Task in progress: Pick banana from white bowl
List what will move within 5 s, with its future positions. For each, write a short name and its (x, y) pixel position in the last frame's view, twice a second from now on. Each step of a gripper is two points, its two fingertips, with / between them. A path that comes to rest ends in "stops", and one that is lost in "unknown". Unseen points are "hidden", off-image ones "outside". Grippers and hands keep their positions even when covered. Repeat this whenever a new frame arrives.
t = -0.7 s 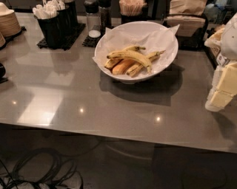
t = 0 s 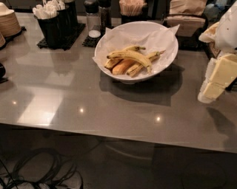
robot gripper: (203, 100)/(201, 38) (176, 75)/(173, 23) (166, 58)/(163, 7) (156, 58)/(152, 12) (147, 54)/(143, 13) (141, 52)/(138, 13) (138, 58)/(137, 23) (135, 64)/(136, 34) (133, 65)/(133, 39) (131, 63)/(131, 44) (130, 64)/(130, 47)

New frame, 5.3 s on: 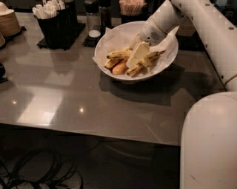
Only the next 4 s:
spotted yellow banana: (132, 58) (132, 58) (132, 58) (133, 57) (136, 52) (140, 47) (140, 49) (140, 55) (143, 62)
robot gripper: (129, 66)/(130, 47) (129, 64)/(130, 49) (129, 63)/(129, 51) (130, 60)/(130, 51) (133, 56)/(133, 46) (137, 52)/(136, 41) (137, 54)/(137, 42) (137, 60)/(136, 47) (138, 66)/(137, 52)

